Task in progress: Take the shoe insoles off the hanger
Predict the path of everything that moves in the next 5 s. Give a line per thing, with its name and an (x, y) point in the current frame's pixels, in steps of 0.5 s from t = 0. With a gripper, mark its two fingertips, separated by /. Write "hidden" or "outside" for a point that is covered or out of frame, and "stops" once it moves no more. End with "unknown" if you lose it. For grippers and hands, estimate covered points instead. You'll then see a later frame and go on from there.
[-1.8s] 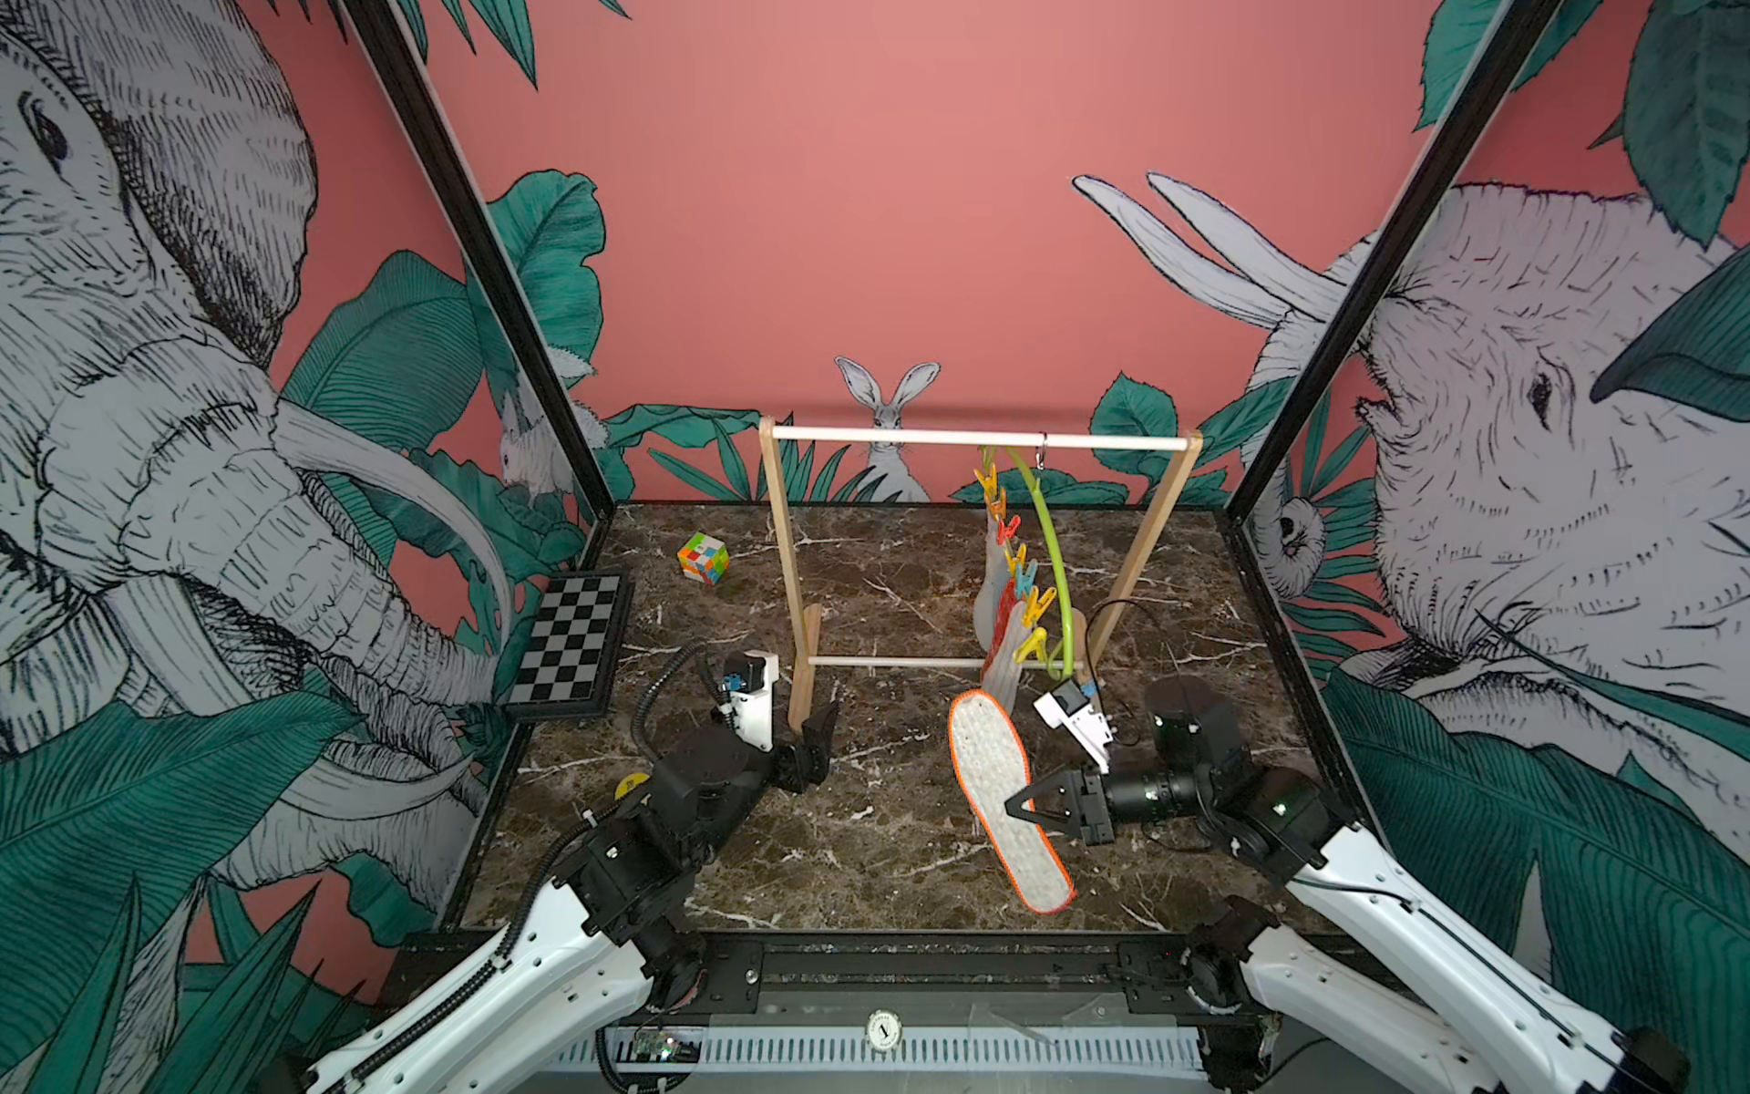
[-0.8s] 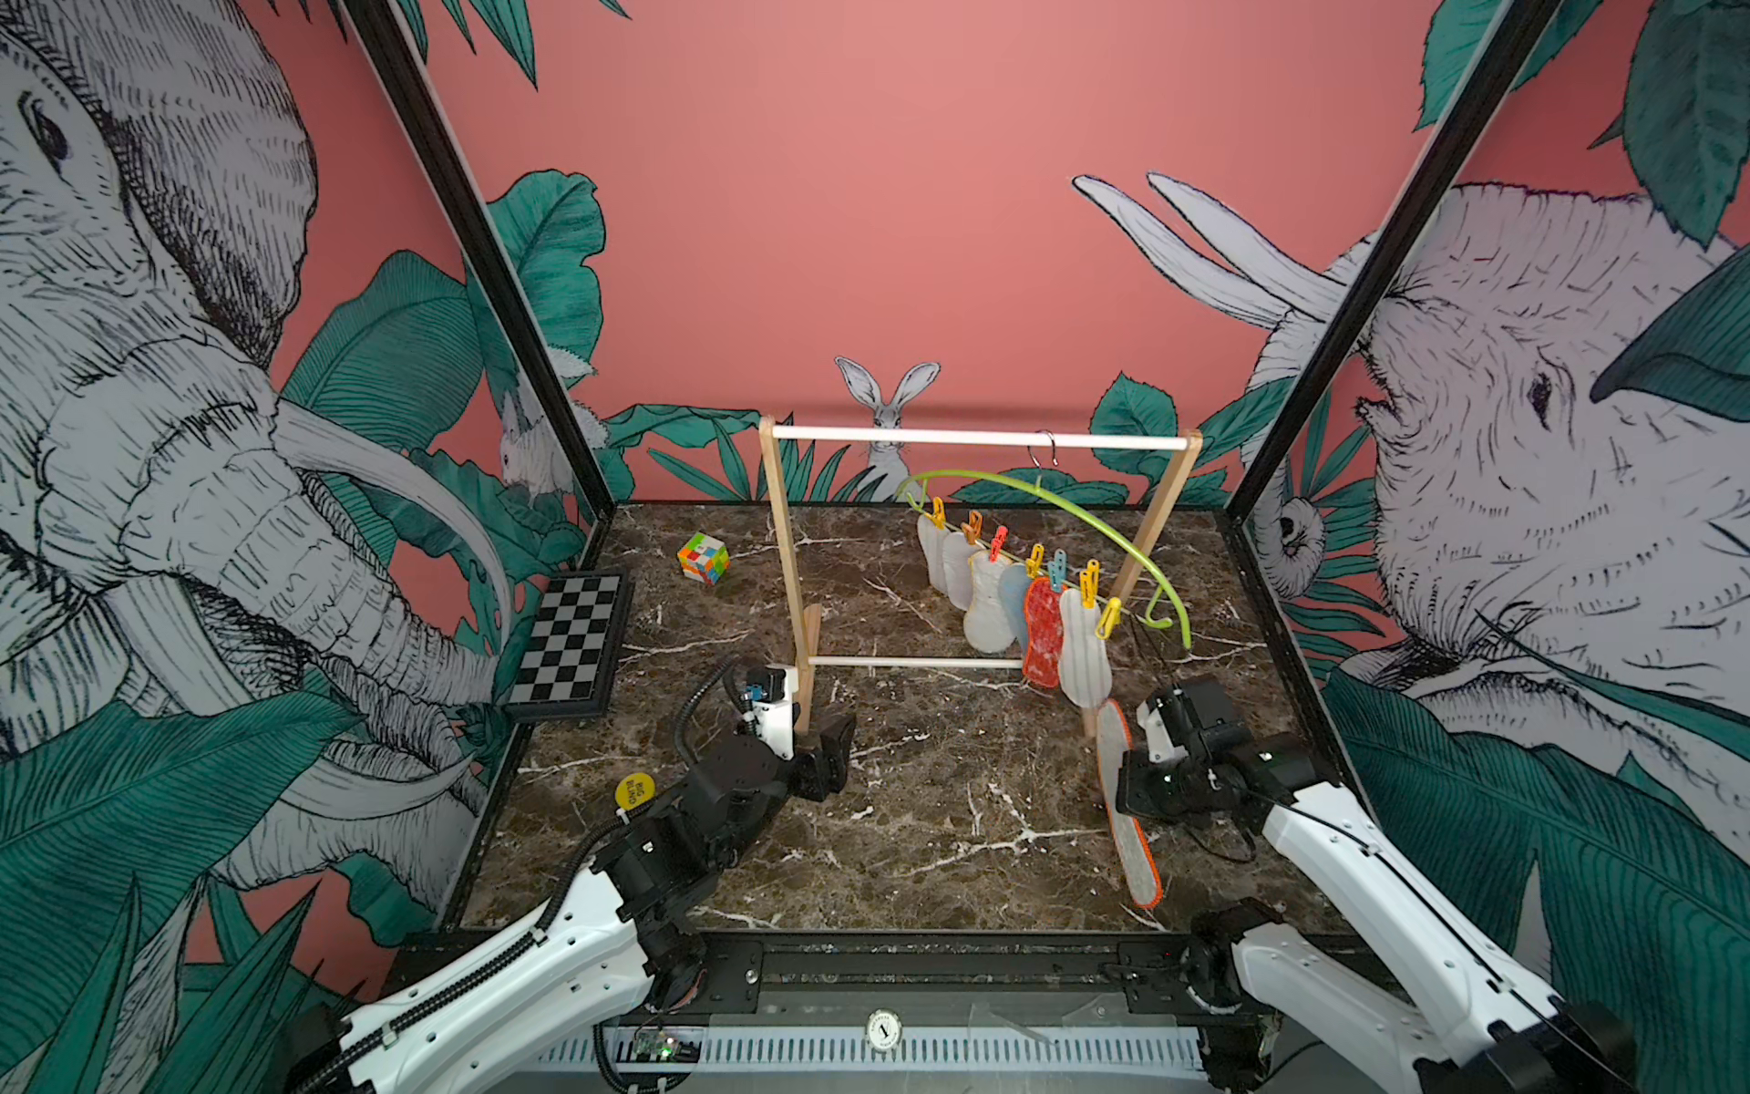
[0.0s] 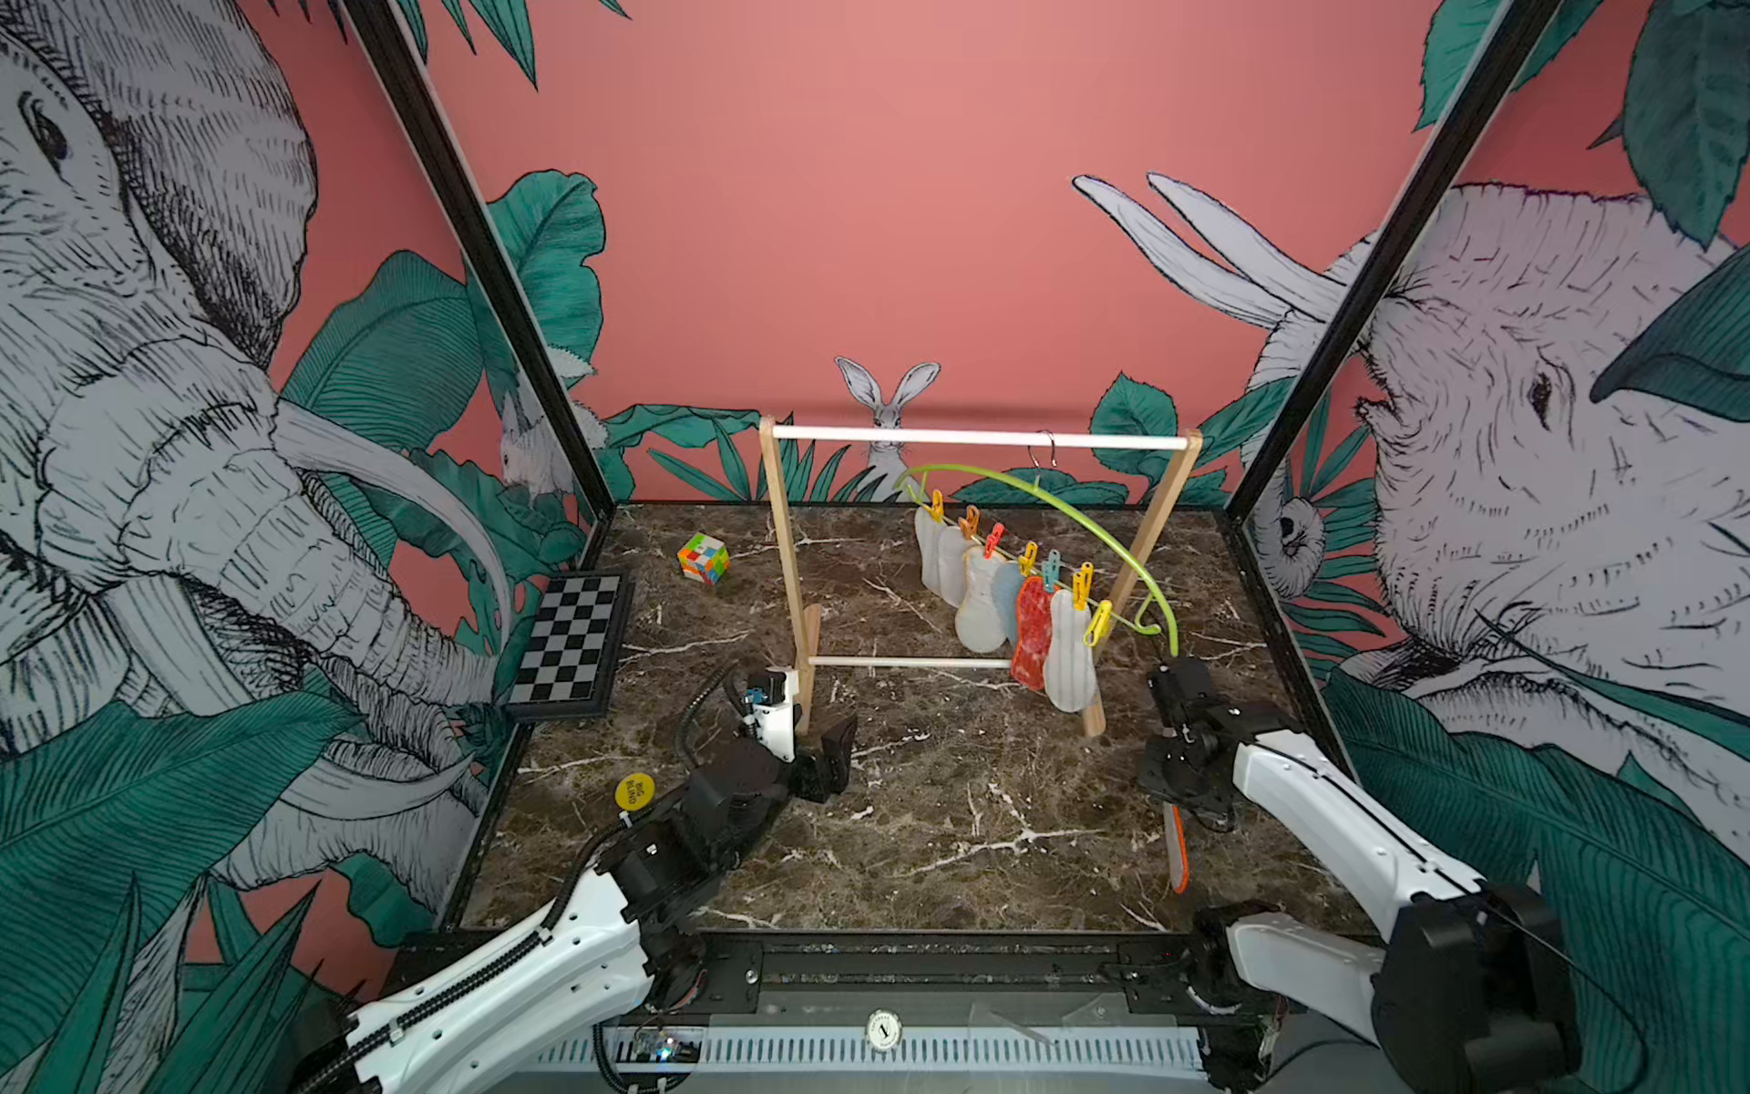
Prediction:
red and white orange-edged insole: (1170, 801) (1143, 782) stops
white striped insole: (1069, 654) (1055, 651) (1055, 654) (1072, 676) (1001, 667) (990, 669) (978, 670) (998, 648) (1014, 643) stops
red patterned insole: (1031, 632) (1020, 629) (1020, 632) (1036, 651) (993, 635) (994, 633) (995, 632) (1004, 614) stops
robot's left gripper: (803, 709)/(857, 720) (801, 711)/(856, 722) (802, 710)/(856, 720) (785, 679)/(845, 686) (782, 663)/(838, 667) (764, 668)/(810, 665) (782, 630)/(821, 628) (785, 612)/(822, 608) (790, 609)/(826, 607) (846, 663)/(893, 680) (930, 702)/(976, 734)
robot's right gripper: (1172, 789)/(1175, 790) (1135, 776)/(1157, 784) (1117, 774)/(1157, 790) (1094, 778)/(1139, 798) (1083, 763)/(1109, 778) (1079, 688)/(1086, 696) (1065, 653)/(1070, 660) (1054, 627)/(1060, 633) (1053, 619)/(1065, 633) (1071, 621)/(1096, 644) (1065, 668)/(1092, 693)

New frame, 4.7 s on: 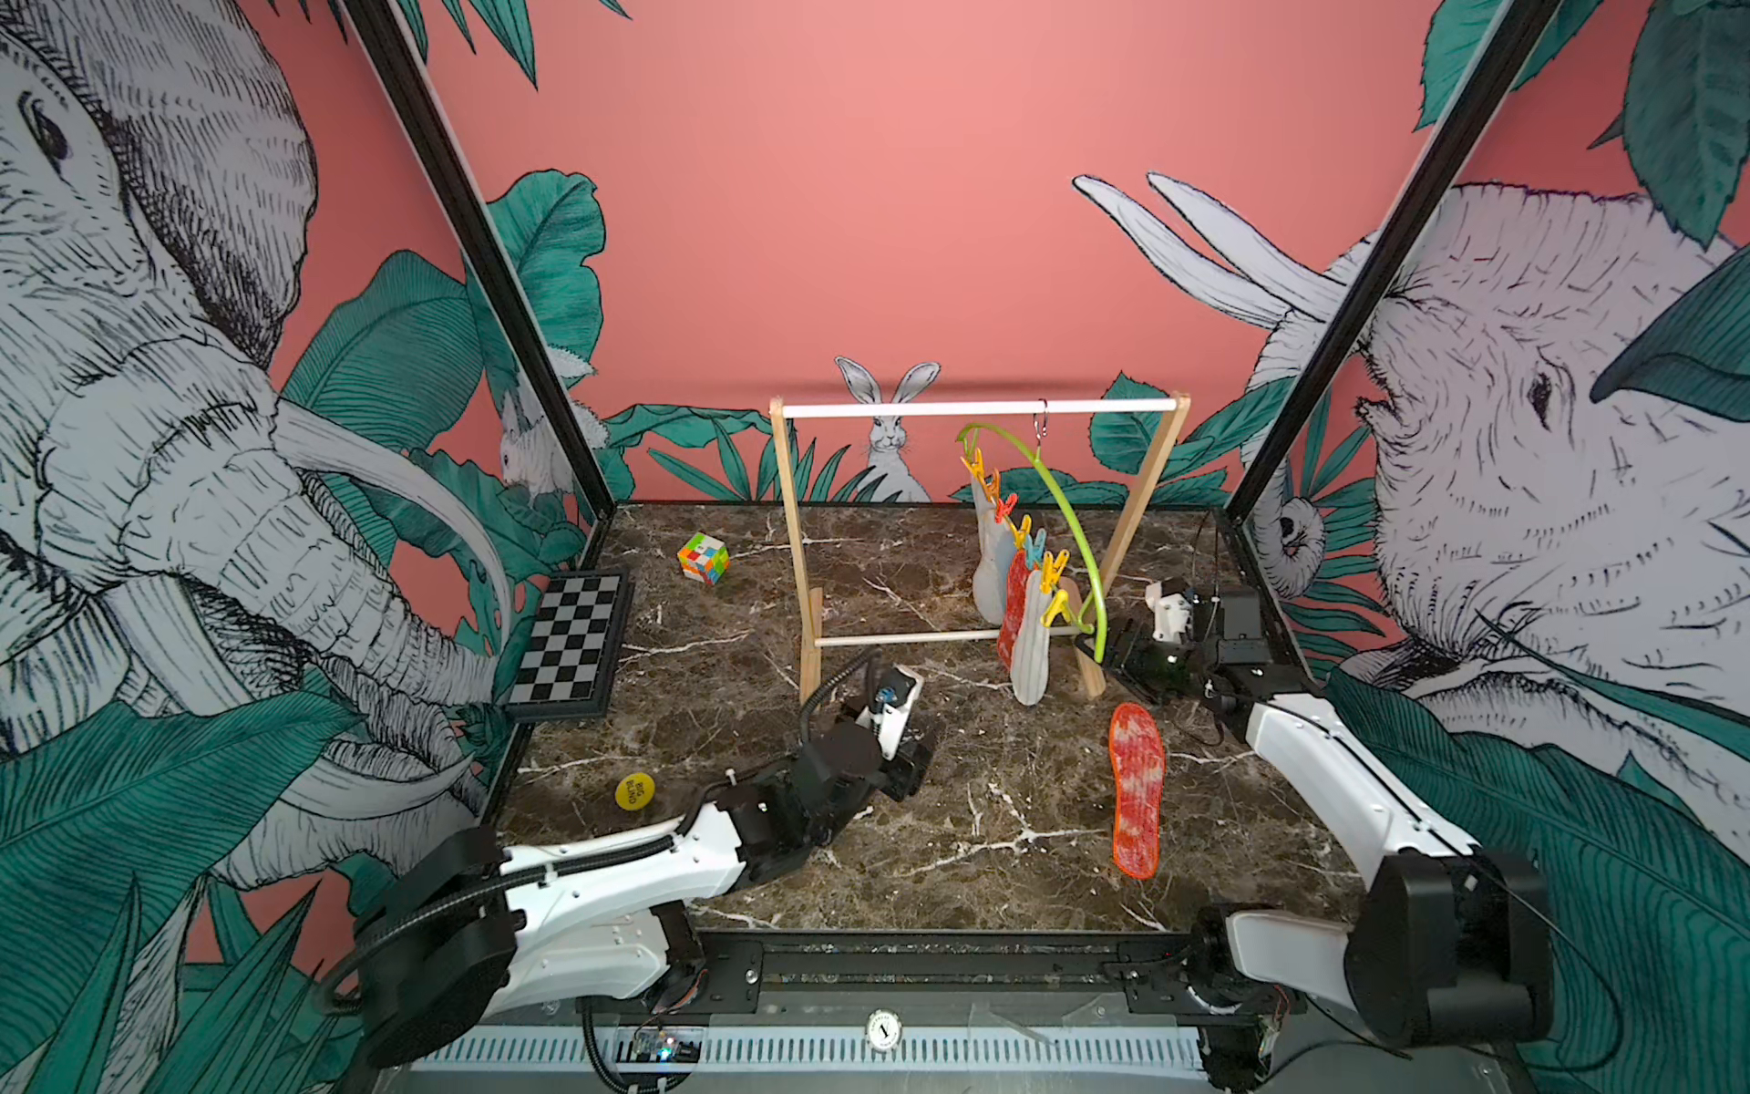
robot's left gripper: (889, 694)/(936, 723) (952, 690)/(999, 721) (970, 692)/(1017, 721) (988, 690)/(1036, 712) (990, 683)/(1039, 698) (990, 678)/(1019, 685) (966, 692)/(971, 693) (941, 677)/(979, 688) (981, 688)/(1027, 710) (983, 670)/(1028, 685) (985, 677)/(993, 679)
robot's right gripper: (1076, 640)/(1104, 664) (1060, 669)/(1087, 693) (1084, 676)/(1121, 701) (1107, 690)/(1152, 718) (1106, 710)/(1150, 740) (1104, 710)/(1148, 741) (1099, 704)/(1132, 731) stops

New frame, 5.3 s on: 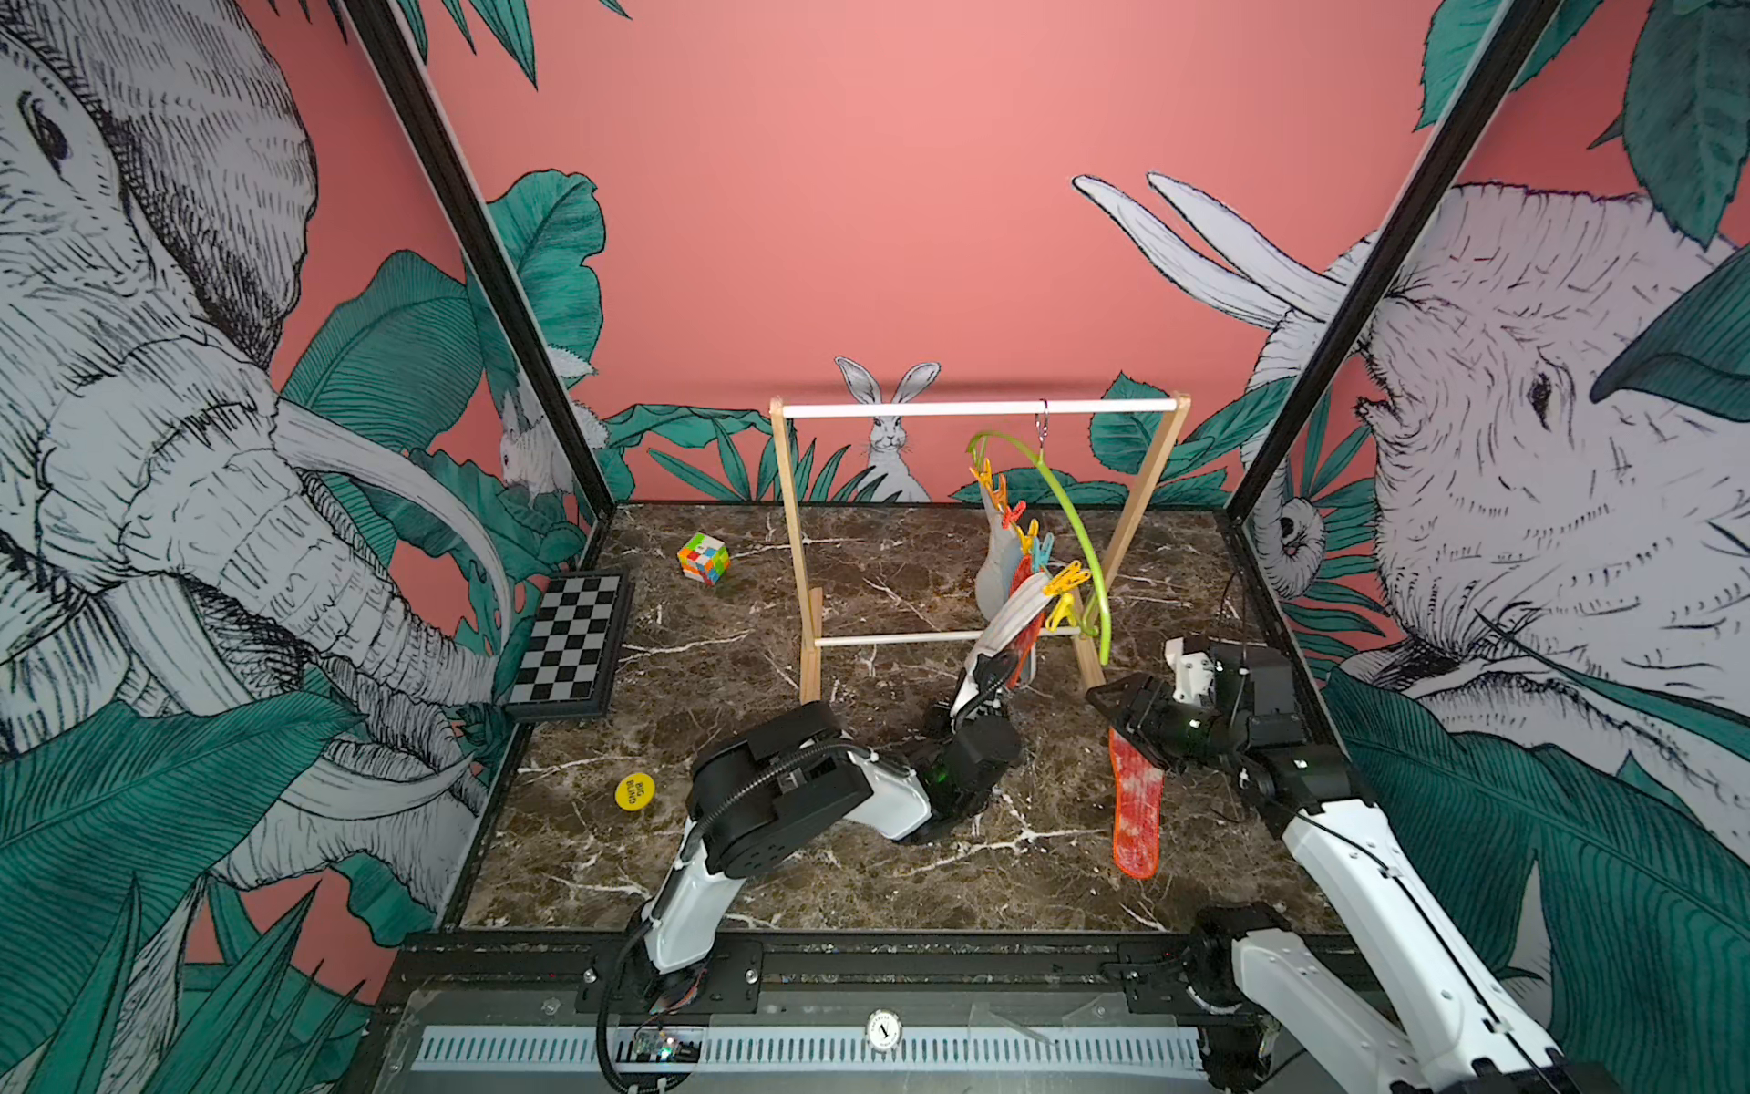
white striped insole: (1009, 624) (996, 605) (990, 593) (989, 593) (988, 593) (987, 593) (970, 591) (941, 591) (950, 602) (954, 576) (954, 540)
robot's left gripper: (965, 671)/(967, 671) (927, 648)/(928, 649) (921, 641)/(922, 642) (923, 640)/(925, 641) (924, 641)/(925, 641) (923, 642)/(925, 642) (914, 650)/(915, 651) (900, 661)/(902, 661) (917, 670)/(919, 671) (924, 662)/(926, 663) (948, 617)/(949, 618)
robot's right gripper: (1088, 694)/(1112, 720) (1087, 627)/(1103, 665) (1095, 567)/(1096, 602) (1075, 545)/(1074, 579) (1065, 556)/(1065, 579) (1057, 560)/(1058, 576) (1057, 560)/(1057, 573) (1056, 553)/(1059, 585) (1079, 558)/(1090, 603) (1122, 554)/(1142, 582) (1060, 536)/(1065, 530)

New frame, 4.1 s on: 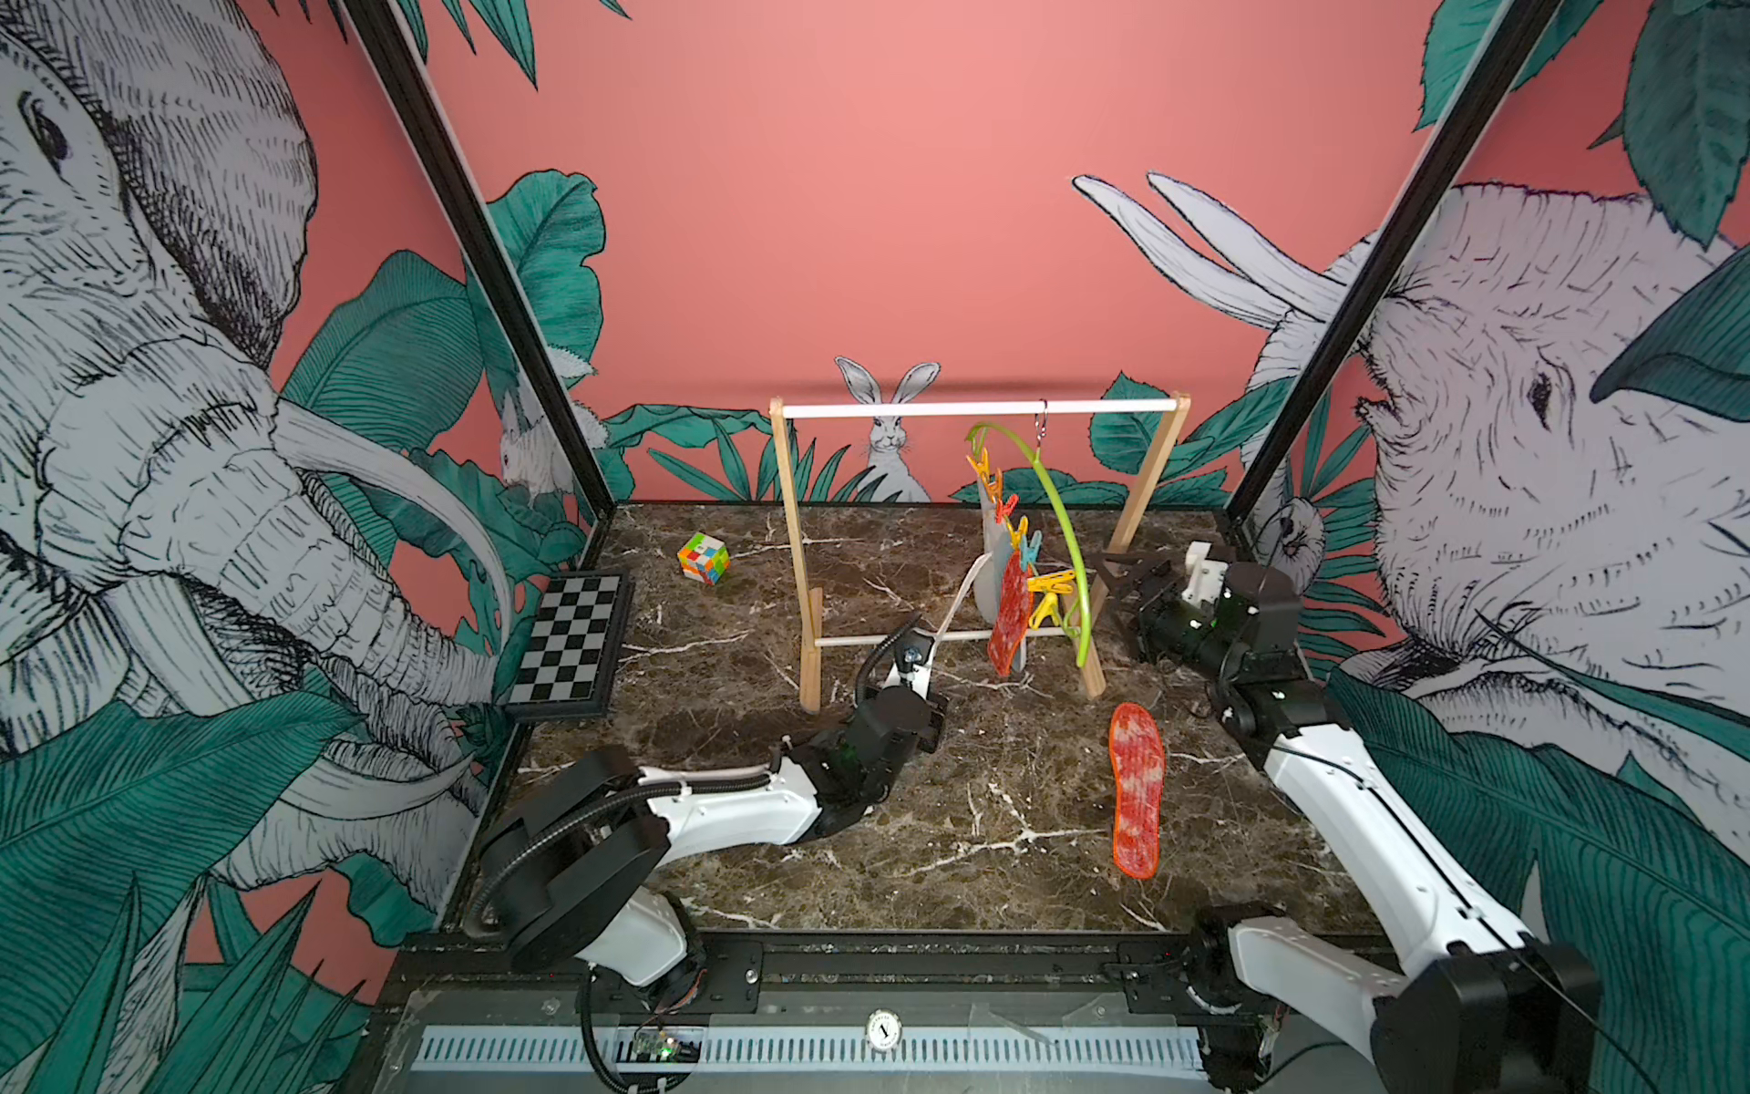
white striped insole: (954, 604) (954, 569) (954, 533) (958, 517) (960, 517) (962, 530) (995, 616) (1012, 760) (1027, 790) (1052, 790) (1072, 781)
robot's left gripper: (923, 670)/(925, 671) (926, 655)/(927, 656) (954, 611)/(955, 612) (974, 620)/(975, 621) (975, 623)/(976, 624) (910, 594)/(959, 636) (798, 637)/(869, 654) (789, 649)/(861, 661) (824, 673)/(889, 690) (844, 696)/(910, 714) (838, 694)/(905, 711)
robot's right gripper: (1092, 558)/(1104, 602) (1127, 544)/(1146, 565) (1031, 540)/(1034, 531) (978, 547)/(978, 541) (972, 548)/(972, 547) (974, 546)/(974, 545) (1010, 630)/(1010, 629) (1022, 766)/(1023, 766) (1028, 816)/(1030, 816) (1063, 783)/(1065, 784) (1083, 786)/(1085, 787)

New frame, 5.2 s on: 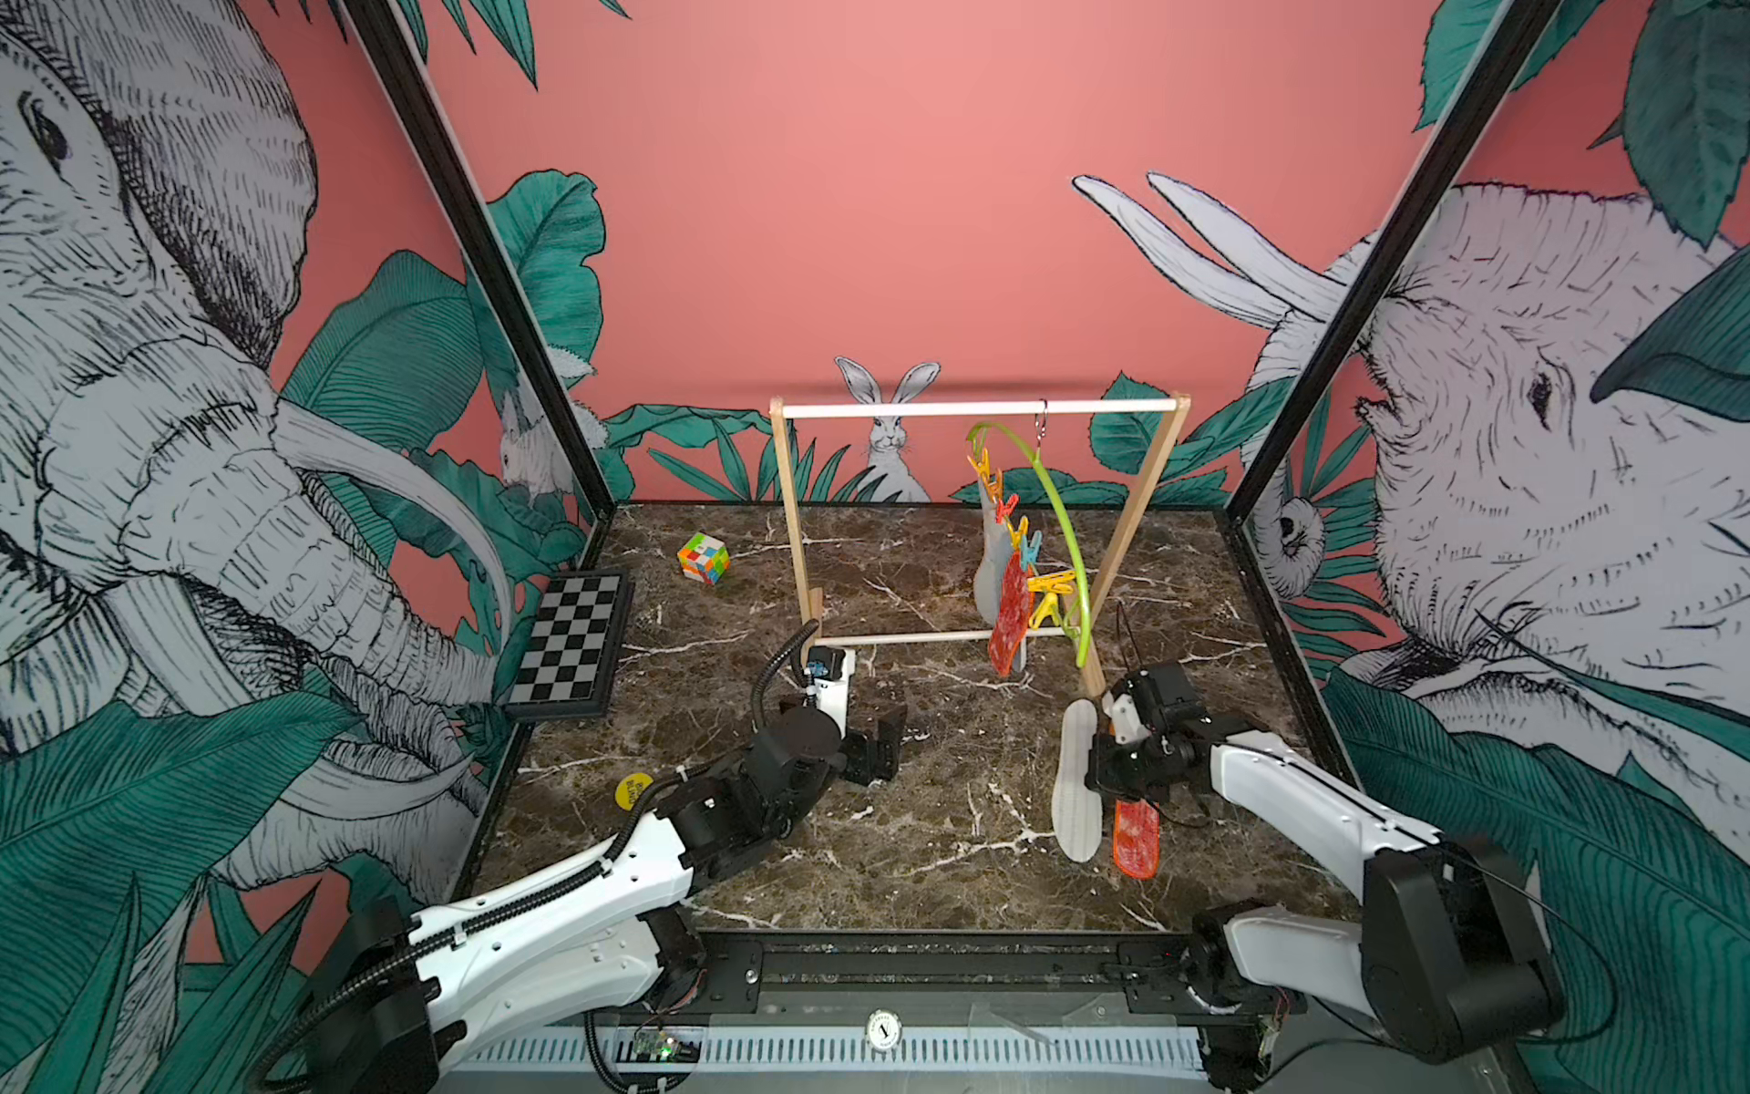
red patterned insole: (1009, 618) (1009, 618) (1009, 618) (1009, 618) (1009, 618) (1009, 618) (1009, 618) (1006, 613) (995, 604) (991, 595) (987, 585)
robot's left gripper: (838, 694)/(905, 711) (836, 690)/(905, 709) (831, 673)/(903, 696) (873, 652)/(940, 686) (936, 655)/(990, 685) (970, 647)/(1018, 669) (971, 643)/(1018, 663) (970, 648)/(1012, 663) (960, 661)/(975, 665) (941, 652)/(944, 653) (921, 641)/(924, 641)
robot's right gripper: (1087, 782)/(1089, 782) (1089, 780)/(1101, 783) (1081, 761)/(1115, 769) (1101, 689)/(1144, 702) (1098, 653)/(1139, 667) (1105, 663)/(1150, 680) (1104, 666)/(1150, 685) (1105, 664)/(1150, 683) (1101, 660)/(1143, 681) (1089, 651)/(1123, 677) (1092, 639)/(1120, 668)

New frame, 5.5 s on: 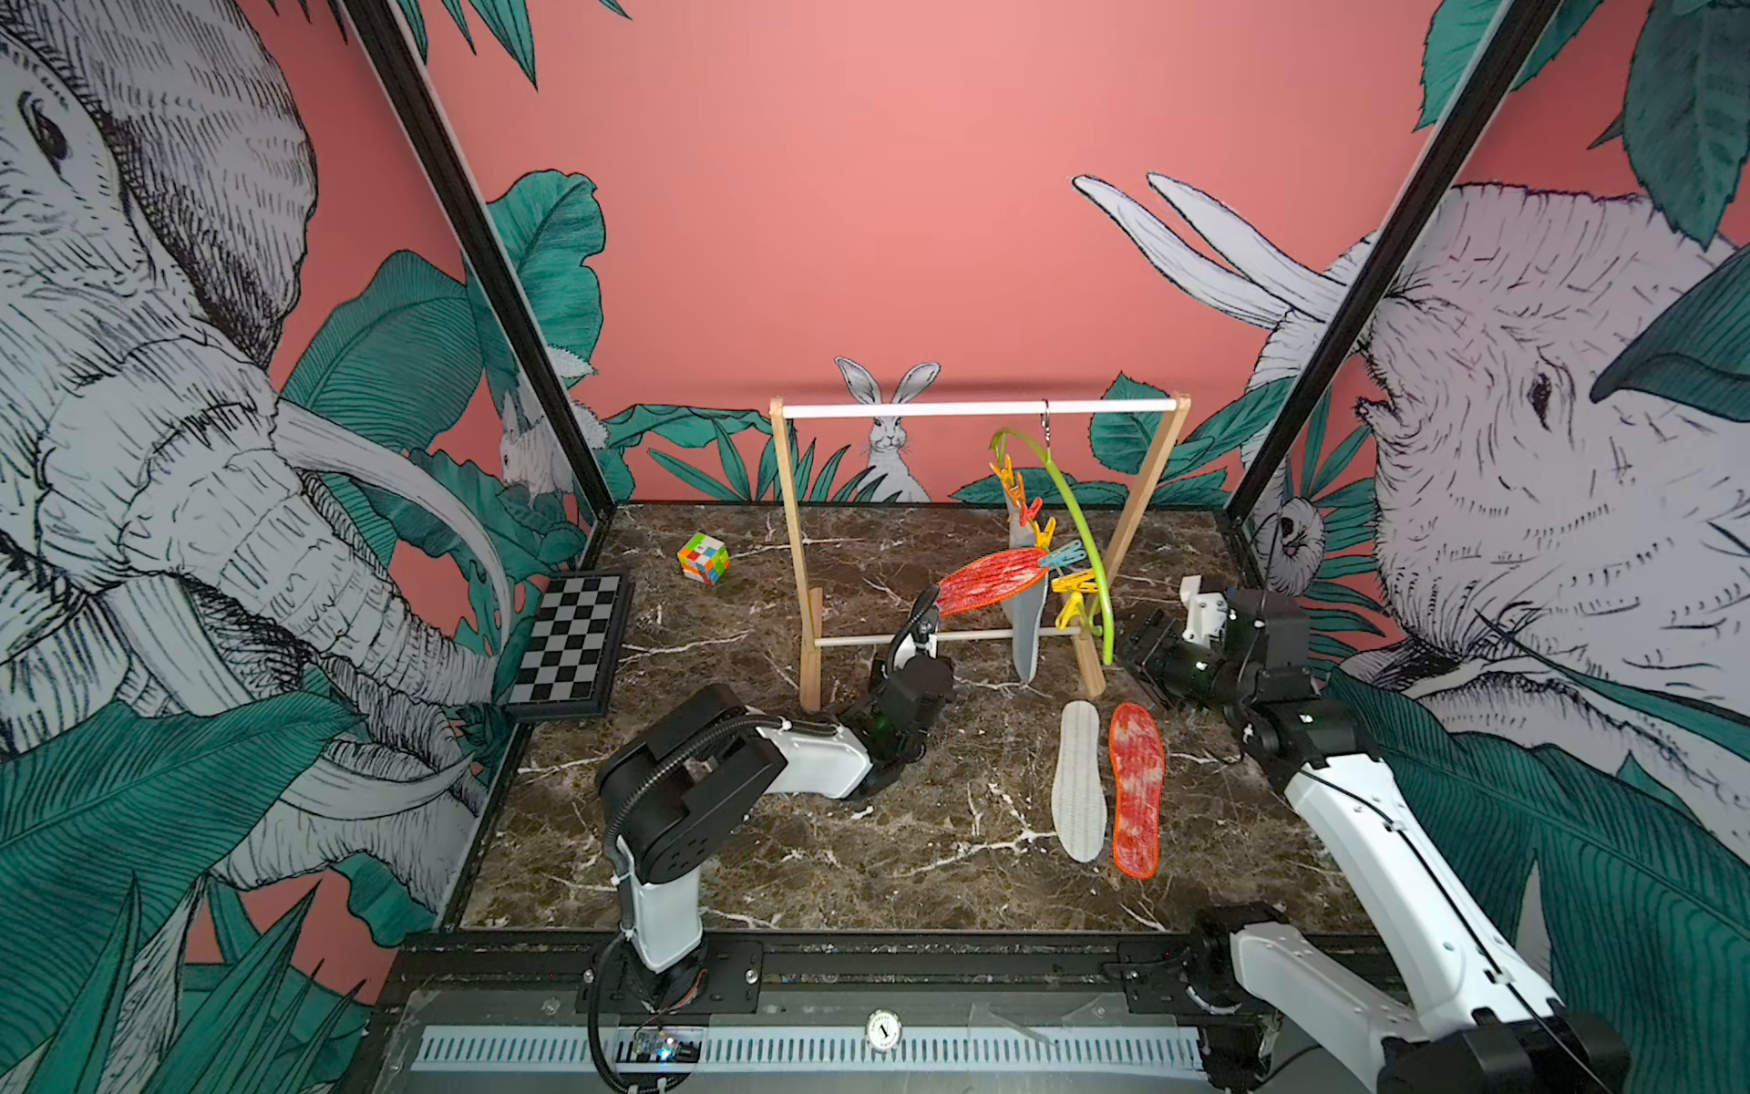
red patterned insole: (987, 580) (974, 572) (974, 572) (976, 566) (976, 566) (976, 566) (974, 570) (967, 578) (963, 578) (955, 579) (950, 583)
robot's left gripper: (914, 633)/(917, 634) (899, 619)/(903, 620) (897, 620)/(901, 621) (901, 612)/(904, 613) (903, 612)/(906, 613) (903, 612)/(906, 613) (901, 616)/(904, 617) (891, 632)/(894, 633) (890, 629)/(893, 630) (880, 635)/(883, 635) (871, 635)/(874, 636)
robot's right gripper: (1092, 621)/(1119, 654) (1097, 580)/(1111, 619) (1095, 543)/(1099, 586) (1080, 528)/(1080, 564) (1064, 533)/(1064, 557) (1064, 537)/(1064, 552) (1062, 540)/(1062, 551) (1060, 542)/(1060, 551) (1053, 543)/(1053, 556) (1053, 538)/(1057, 575) (1083, 545)/(1095, 584)

